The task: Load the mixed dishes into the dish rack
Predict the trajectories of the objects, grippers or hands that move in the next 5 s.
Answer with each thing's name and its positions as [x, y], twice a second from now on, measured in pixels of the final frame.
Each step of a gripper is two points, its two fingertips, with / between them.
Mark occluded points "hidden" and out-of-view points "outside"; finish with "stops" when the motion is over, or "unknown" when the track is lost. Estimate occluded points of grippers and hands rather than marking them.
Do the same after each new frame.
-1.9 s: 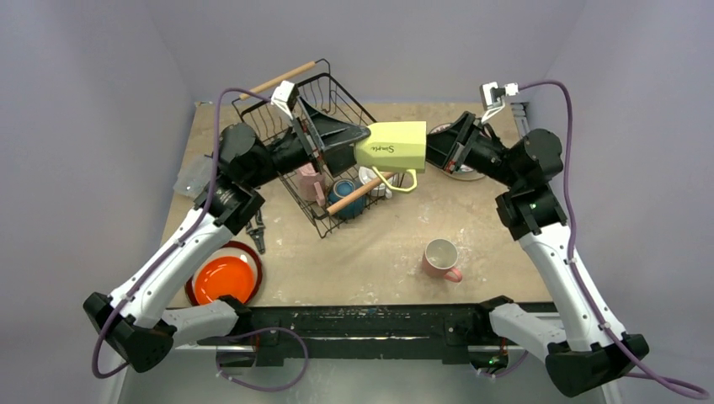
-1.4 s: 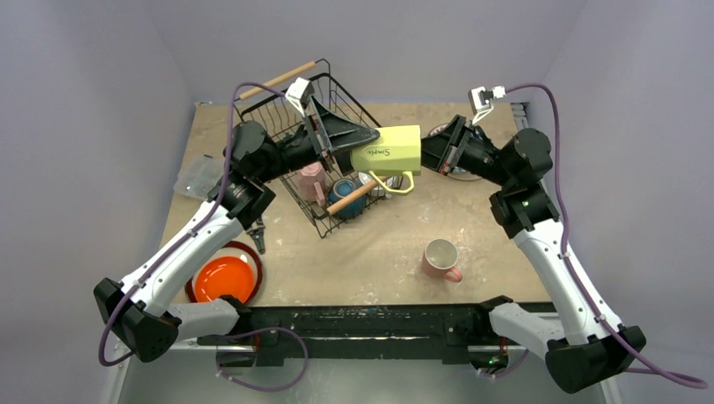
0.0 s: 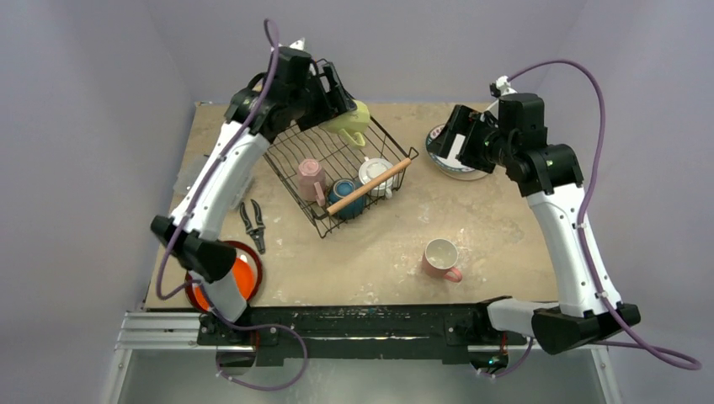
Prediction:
yellow-green mug: [349, 121] [349, 133] [348, 146] [353, 150] [358, 150] [355, 147] [352, 145] stops
salmon pink mug: [441, 259] [441, 259] [441, 259] [441, 259] [441, 259] [441, 259] [441, 259] [438, 255] [417, 231] [396, 208] [377, 185]
robot's left gripper: [327, 117]/[352, 106] [320, 127]/[345, 124] [330, 137]/[353, 136] [347, 138]/[370, 138] [348, 136]/[377, 138] [350, 122]/[382, 123] [327, 156]/[359, 154] [322, 196]/[348, 188] [329, 195]/[352, 186] [348, 180]/[366, 171] [353, 165]/[364, 159]
robot's right gripper: [430, 146]/[457, 156] [435, 155]/[463, 165] [441, 155]/[470, 165] [442, 158]/[470, 167] [442, 162]/[471, 171] [448, 189]/[479, 196] [422, 242]/[450, 240] [418, 257]/[439, 254] [424, 261]/[424, 261] [404, 218]/[405, 218] [380, 175]/[380, 175]

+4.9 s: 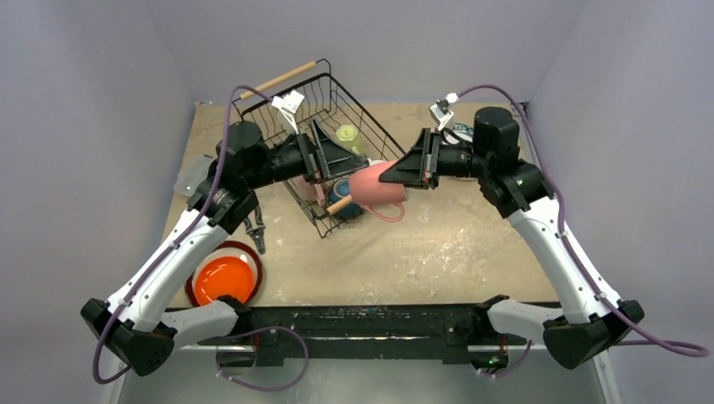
salmon pink mug: [377, 186] [373, 173] [369, 162] [370, 160] [368, 155] [348, 144] [322, 132] [318, 139] [326, 150] [333, 156] [338, 160]
robot's left gripper: [355, 168]/[366, 161] [345, 160]/[353, 156] [366, 163]/[369, 157] [370, 165]/[373, 159] [364, 159]/[372, 146] [337, 146]/[355, 128] [307, 131]/[330, 116] [303, 145]/[323, 129] [317, 155]/[333, 138] [326, 164]/[343, 147] [326, 167]/[348, 147]
robot's right gripper: [382, 178]/[382, 178] [379, 159]/[378, 159] [375, 154]/[375, 154] [375, 156]/[375, 157] [385, 153]/[394, 167] [411, 149]/[440, 155] [417, 162]/[449, 167] [416, 165]/[447, 169] stops

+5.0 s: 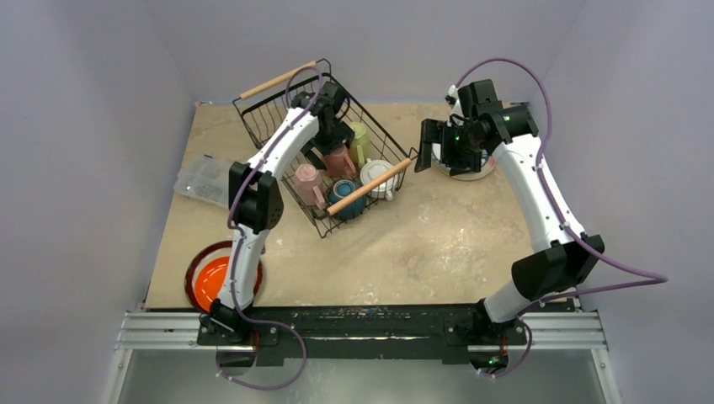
robot's left gripper: [326, 167]/[347, 147] [325, 158]/[350, 139] [304, 143]/[336, 129] [264, 178]/[300, 174] [253, 195]/[289, 198] [250, 200]/[287, 207] [255, 199]/[291, 208] [255, 199]/[292, 208] [261, 201]/[297, 209] [268, 205]/[302, 213] [268, 205]/[303, 213]
robot's right gripper: [417, 168]/[448, 172] [419, 168]/[450, 172] [417, 174]/[448, 176] [352, 147]/[382, 144] [307, 141]/[333, 136] [308, 139]/[332, 129] [318, 147]/[333, 140] [315, 150]/[342, 137] [339, 106]/[374, 101] [463, 126]/[486, 143] [477, 148]/[490, 165]

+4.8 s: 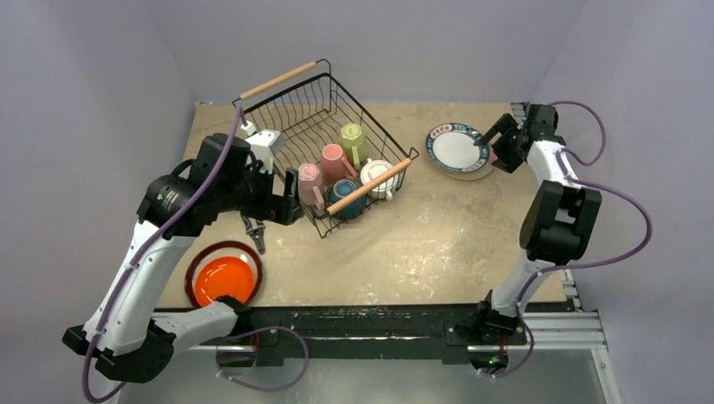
white plate with teal rim: [457, 148] [457, 148] [457, 148] [454, 147] [454, 143] [463, 112] [434, 83] [379, 64] [347, 75] [322, 93] [316, 97]
robot's left gripper: [268, 205]/[302, 213] [269, 196]/[304, 203] [269, 194]/[305, 201] [244, 189]/[282, 195] [241, 174]/[281, 178] [246, 165]/[286, 171] [200, 178]/[245, 175] [195, 190]/[240, 187] [179, 207]/[225, 207] [172, 218]/[218, 218] [170, 221]/[216, 223]
robot's right gripper: [476, 143]/[492, 161] [475, 152]/[485, 165] [472, 154]/[479, 163] [471, 157]/[471, 159] [470, 154]/[470, 155] [480, 130]/[480, 130] [458, 92]/[458, 92] [403, 74]/[404, 74] [354, 75]/[354, 76] [335, 94]/[335, 95] [332, 98]/[333, 97]

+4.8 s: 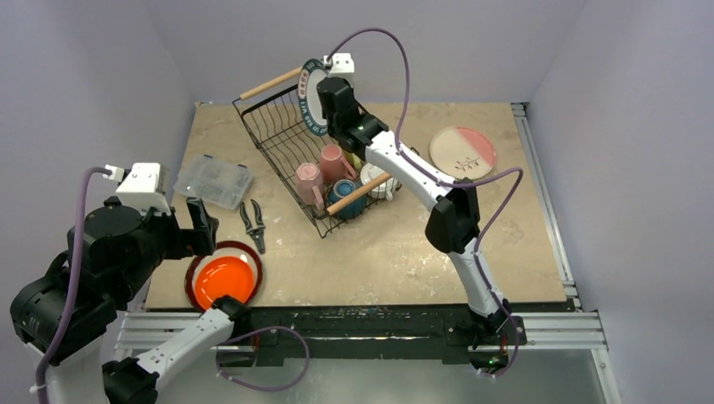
white plate with teal rim: [316, 97] hidden hidden hidden hidden [319, 117] [319, 117] [319, 117] [315, 121] stops
robot's left gripper: [170, 220]/[216, 221] [169, 221]/[216, 223] [167, 220]/[215, 222] [167, 218]/[215, 221] [167, 218]/[215, 220] [178, 214]/[223, 214] [198, 197]/[242, 198] [199, 197]/[243, 199] [195, 203]/[239, 205] [193, 204]/[238, 206] [190, 204]/[235, 206]
robot's right gripper: [333, 96]/[334, 96] [333, 101]/[333, 101] [330, 105]/[330, 105] [329, 116]/[331, 115] [322, 120]/[341, 112] [326, 87]/[360, 81] [379, 81]/[408, 81] [344, 101]/[366, 98] [326, 111]/[341, 108] stops

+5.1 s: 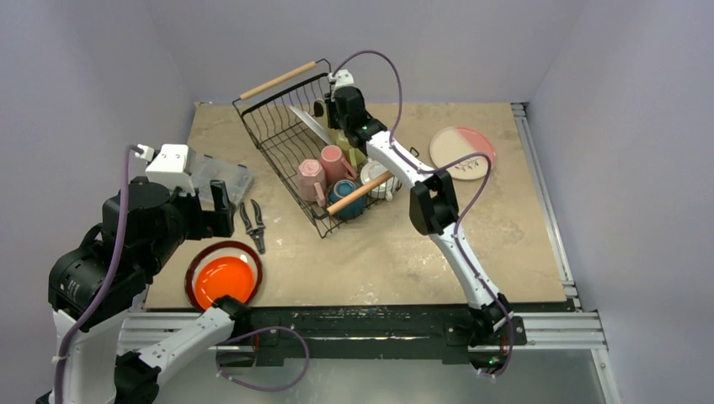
small cream plate with dark patch: [327, 119] [329, 104] [342, 77] [357, 71] [332, 88] hidden hidden hidden hidden hidden hidden
robot's right gripper: [329, 112]/[333, 111] [340, 90]/[340, 90] [364, 38]/[364, 38] [405, 70]/[405, 70] [332, 71]/[332, 71] [304, 93]/[304, 93] [305, 95]/[305, 95] [322, 90]/[322, 90] [299, 95]/[299, 95] [302, 128]/[302, 128] [302, 118]/[302, 118]

